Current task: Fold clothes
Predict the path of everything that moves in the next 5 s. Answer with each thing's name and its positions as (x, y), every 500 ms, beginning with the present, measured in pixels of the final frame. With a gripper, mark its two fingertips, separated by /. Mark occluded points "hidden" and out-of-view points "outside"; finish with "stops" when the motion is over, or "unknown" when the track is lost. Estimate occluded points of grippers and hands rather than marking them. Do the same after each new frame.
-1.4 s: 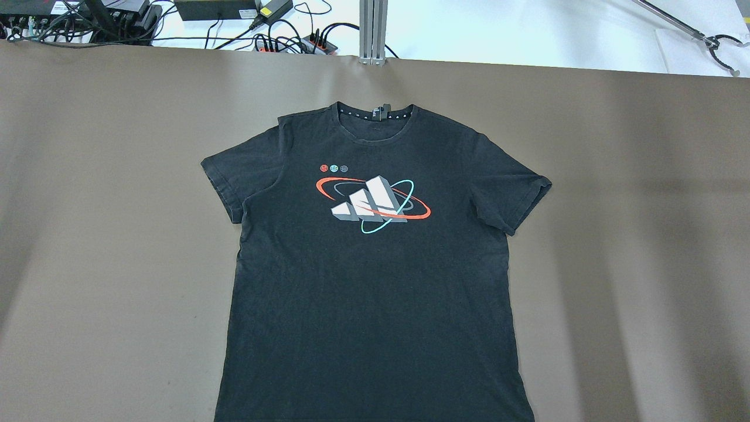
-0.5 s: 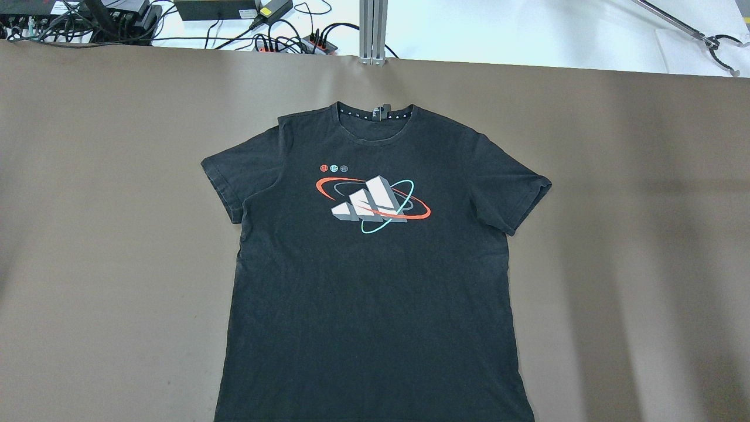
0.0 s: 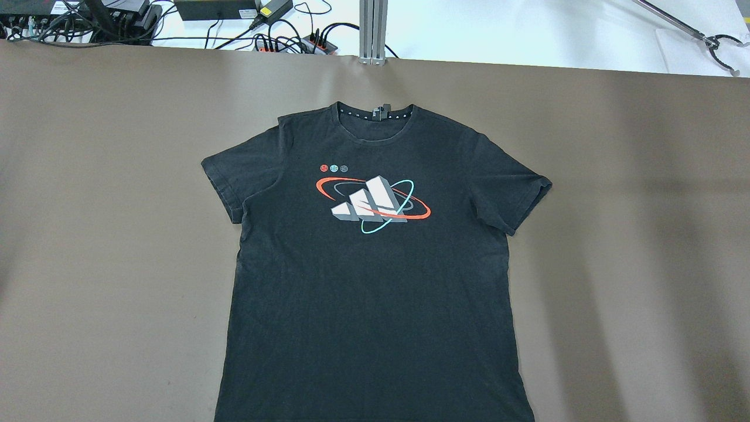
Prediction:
robot's right gripper: outside (595, 147)/(633, 144) (545, 159)/(571, 161) (538, 167)/(562, 171) (539, 177)/(560, 180) (547, 180)/(548, 180) (522, 161)/(522, 161) (467, 158)/(467, 158) (453, 167)/(453, 167) (444, 171)/(444, 171) (442, 172)/(445, 173)

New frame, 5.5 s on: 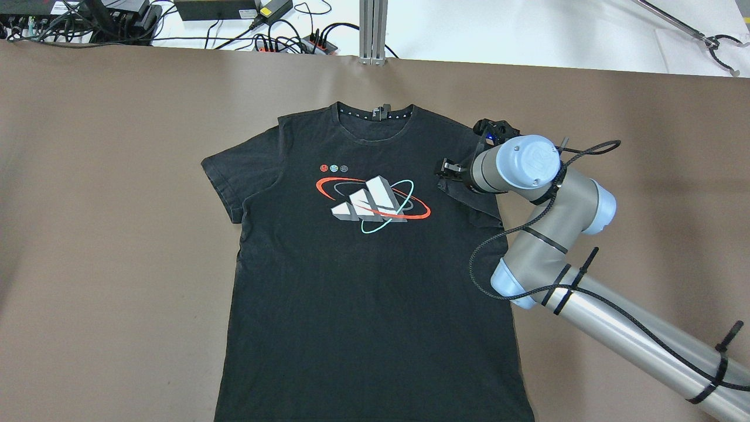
robot's left gripper: outside outside outside (6, 110)/(43, 117) (121, 133)/(140, 133) (166, 148)/(181, 149) (191, 162)/(205, 163) (200, 160)/(213, 162) (202, 163)/(212, 164) (221, 155)/(221, 155) (266, 140)/(267, 140)
robot's right gripper: (444, 176)/(475, 186) (454, 212)/(490, 223) (466, 233)/(504, 246) (463, 225)/(503, 237) (463, 209)/(503, 221) (463, 206)/(503, 217) (464, 208)/(504, 218) (463, 211)/(503, 221) stops

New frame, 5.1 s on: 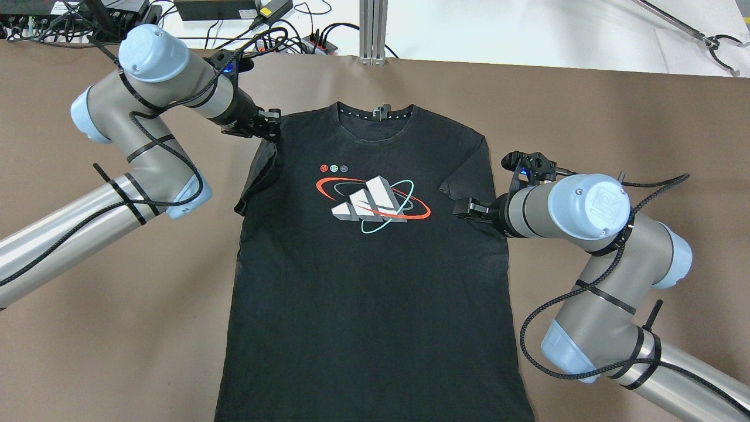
robot's left gripper: (277, 138)/(277, 138) (315, 139)/(315, 139) (323, 145)/(325, 145) (293, 172)/(325, 164) (252, 243)/(291, 231) (252, 259)/(292, 248) (256, 263)/(297, 253) (259, 273)/(300, 264) (253, 280)/(293, 271) stops
robot's right gripper: (462, 214)/(502, 224) (462, 215)/(502, 225) (458, 221)/(498, 231) (453, 223)/(493, 235) (450, 259)/(488, 280) (502, 356)/(536, 372) (514, 421)/outside outside outside outside outside

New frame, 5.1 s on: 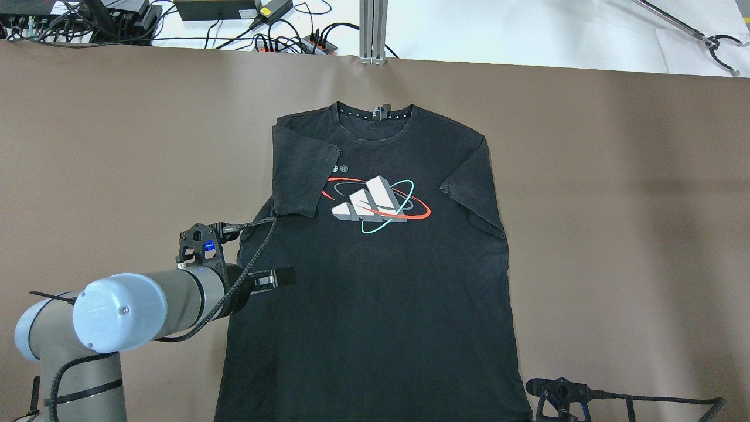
robot's left gripper: (252, 282)/(292, 274) (246, 350)/(285, 339) (211, 415)/(244, 407) outside outside outside outside outside outside outside outside

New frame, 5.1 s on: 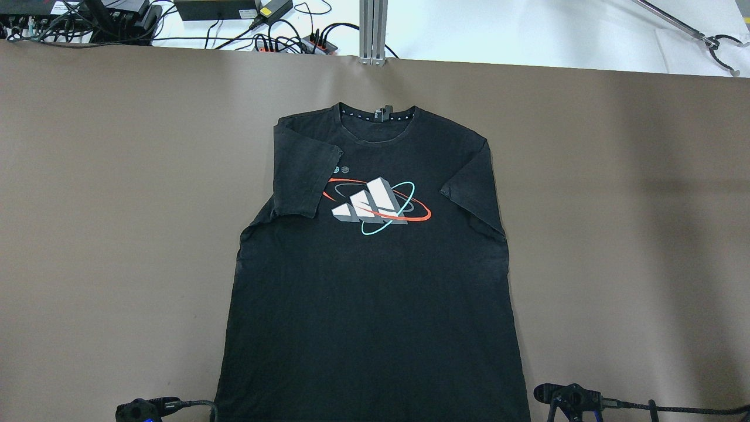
black printed T-shirt: (375, 275) (374, 279) (374, 270) (377, 234) (382, 215) (387, 199) (383, 193) (381, 187) stops
robot's left gripper: outside outside (229, 384)/(230, 384) (247, 260)/(248, 260) (229, 189)/(229, 189) (243, 161)/(243, 161) (254, 133)/(255, 133) (251, 127)/(252, 127) (243, 124)/(252, 122) (237, 124)/(258, 118) (239, 121)/(259, 115)
robot's right gripper: outside outside (517, 388)/(518, 388) (522, 265)/(523, 266) (539, 198)/(539, 198) (541, 165)/(542, 165) (521, 140)/(522, 141) (519, 125)/(522, 127) (495, 86)/(510, 103) (497, 130)/(520, 155) (496, 214)/(517, 233)

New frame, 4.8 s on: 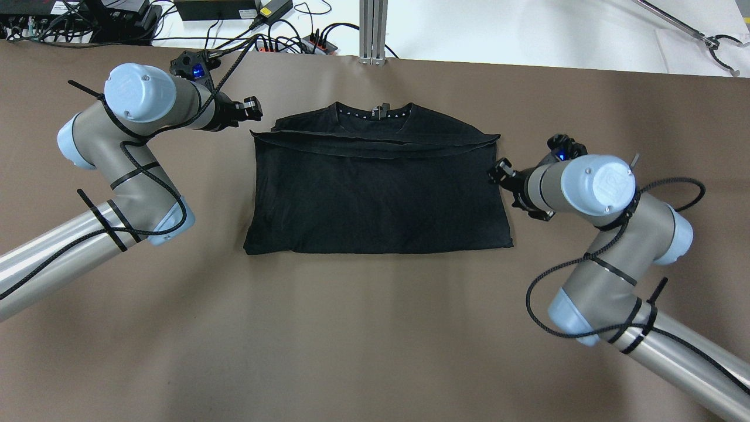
black printed T-shirt: (380, 184) (380, 184) (379, 184) (389, 217) (405, 283) (410, 306) (410, 306) (410, 306) (410, 306) (408, 304) (403, 299)
robot's left gripper: (238, 122)/(259, 116) (239, 120)/(261, 114) (240, 119)/(261, 113) (240, 118)/(262, 112) (248, 117)/(269, 111) (256, 130)/(278, 122) (258, 205)/(279, 197) (254, 250)/(275, 241) (250, 269)/(268, 262) (259, 268)/(268, 265) (257, 251)/(258, 251)
robot's right gripper: (494, 183)/(517, 206) (501, 227)/(522, 244) (506, 242)/(509, 244) (505, 287)/(506, 288) outside outside (454, 360)/(499, 392) (453, 347)/(496, 379) (454, 340)/(496, 372) (455, 336)/(497, 368) (457, 327)/(499, 360)

